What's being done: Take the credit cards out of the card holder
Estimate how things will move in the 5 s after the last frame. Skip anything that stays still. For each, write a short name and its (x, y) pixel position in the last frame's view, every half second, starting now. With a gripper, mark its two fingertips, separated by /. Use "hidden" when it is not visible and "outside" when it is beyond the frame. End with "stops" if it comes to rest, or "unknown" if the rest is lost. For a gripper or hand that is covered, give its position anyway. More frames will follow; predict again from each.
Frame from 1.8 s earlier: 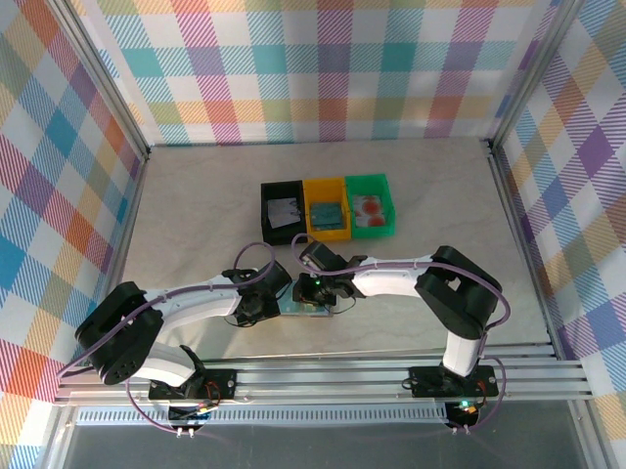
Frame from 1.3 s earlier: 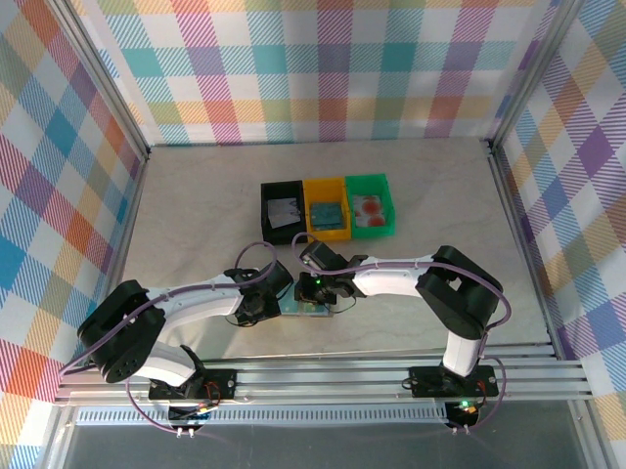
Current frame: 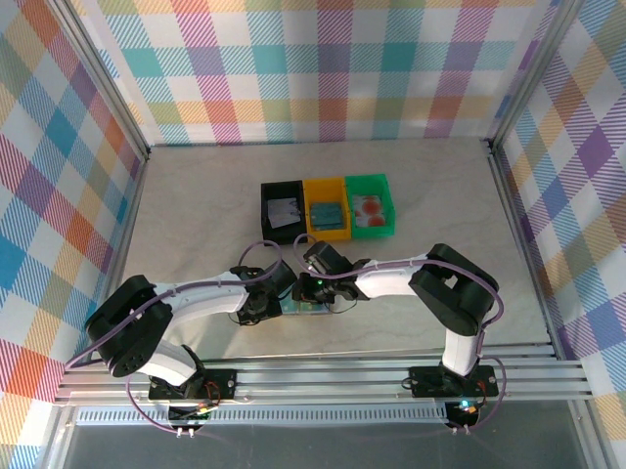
teal credit card: (291, 296) (294, 295) (296, 295) (298, 294) (308, 293) (317, 286) (329, 270) (322, 275) (316, 280) (311, 283) (309, 281)
robot's left gripper: (250, 319)/(270, 314) (250, 319)/(270, 314) (250, 318)/(270, 314) (250, 319)/(270, 314) (250, 318)/(270, 313) (252, 315)/(272, 310) (277, 294)/(293, 290) (289, 282)/(301, 277) (301, 273)/(309, 268) (305, 277)/(312, 273) (305, 277)/(308, 275)
robot's right gripper: (293, 297)/(296, 297) (293, 295)/(293, 295) (298, 295)/(298, 295) (304, 291)/(304, 291) (313, 289)/(313, 289) (325, 285)/(325, 285) (339, 271)/(339, 271) (334, 275)/(334, 275) (326, 283)/(326, 283) stops

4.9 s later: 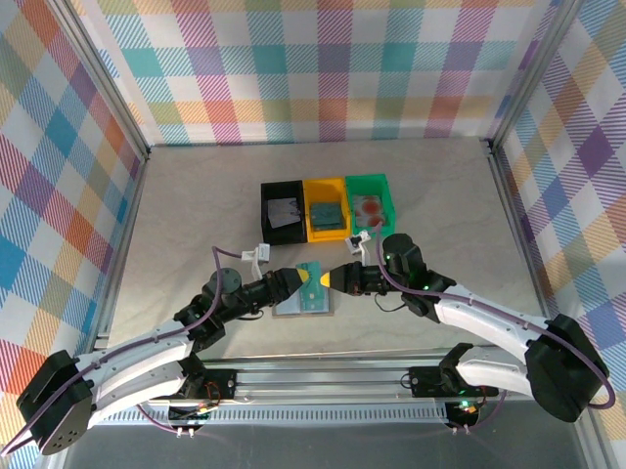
teal credit card: (309, 280) (311, 285) (314, 296) (310, 308) (310, 316) (311, 323) (311, 324) (321, 281) (327, 232) (328, 209) (325, 210)
robot's left gripper: (305, 277)/(308, 275) (307, 277)/(307, 277) (312, 288)/(312, 288) (310, 300)/(311, 300) (313, 310)/(313, 310) (316, 317)/(316, 317) (311, 317)/(316, 319) (280, 279)/(298, 292) (240, 261)/(272, 268) (231, 258)/(266, 264) (232, 259)/(267, 264)
robot's right gripper: (322, 281)/(322, 281) (321, 281)/(322, 281) (328, 283)/(337, 280) (328, 297)/(334, 291) (327, 311)/(327, 304) (324, 318)/(323, 314) (323, 318)/(323, 318) (331, 283)/(331, 283) (336, 224)/(336, 224) (328, 204)/(328, 204) (322, 205)/(322, 205)

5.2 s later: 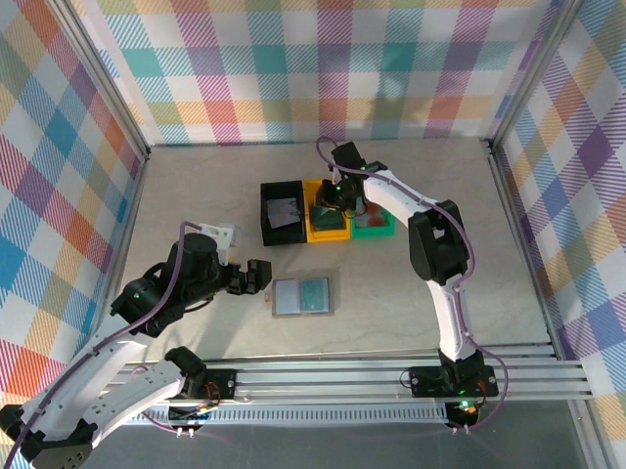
robot's left gripper: (233, 259)/(267, 265) (239, 261)/(273, 266) (272, 289)/(300, 285) (289, 291)/(308, 286) (295, 293)/(310, 288) (300, 294)/(311, 290) (301, 295)/(311, 293) (304, 294)/(311, 292) (302, 291)/(311, 288) (304, 294)/(312, 292) (307, 292)/(307, 292)
robot's right gripper: (319, 204)/(326, 206) (321, 191)/(337, 194) (339, 247)/(345, 249) (324, 283)/(327, 284) (321, 283)/(324, 284) (321, 288)/(323, 289) stops

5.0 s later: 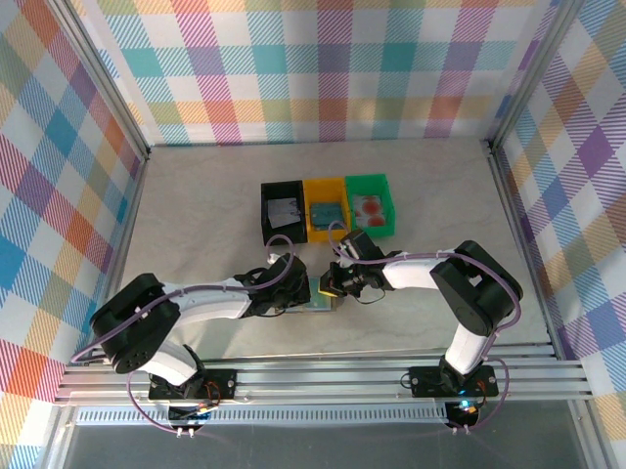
second teal credit card: (315, 293) (309, 291) (295, 289) (300, 295) (305, 301) (308, 305) (312, 295) (323, 248) (331, 208) (329, 211) (328, 212)
robot's left gripper: (307, 292)/(307, 292) (303, 289)/(303, 289) (293, 285)/(293, 285) (284, 284)/(284, 284) (300, 290)/(301, 290) (302, 295)/(302, 295) (302, 294)/(303, 294) (242, 259)/(273, 259) (222, 258)/(256, 255) stops
robot's right gripper: (319, 290)/(319, 290) (319, 290)/(319, 290) (319, 290)/(319, 290) (315, 281)/(323, 283) (319, 285)/(327, 281) (317, 301)/(320, 294) (317, 299)/(317, 299) (343, 226)/(343, 226) (336, 205)/(336, 205) (327, 208)/(327, 208) (316, 205)/(328, 207)

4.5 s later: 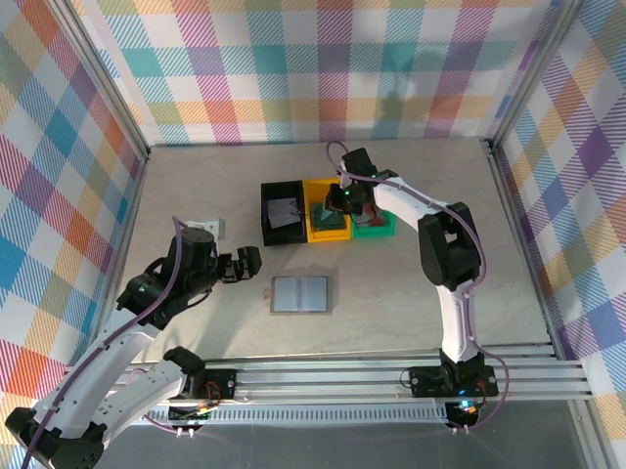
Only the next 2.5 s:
robot's left gripper: (219, 257)/(254, 253) (218, 257)/(254, 253) (210, 256)/(247, 249) (185, 253)/(222, 244) (186, 245)/(220, 237) (192, 238)/(224, 232)
robot's right gripper: (327, 208)/(327, 208) (316, 205)/(328, 207) (323, 178)/(355, 178) (415, 228)/(452, 231) (423, 226)/(456, 230) (417, 224)/(449, 225)

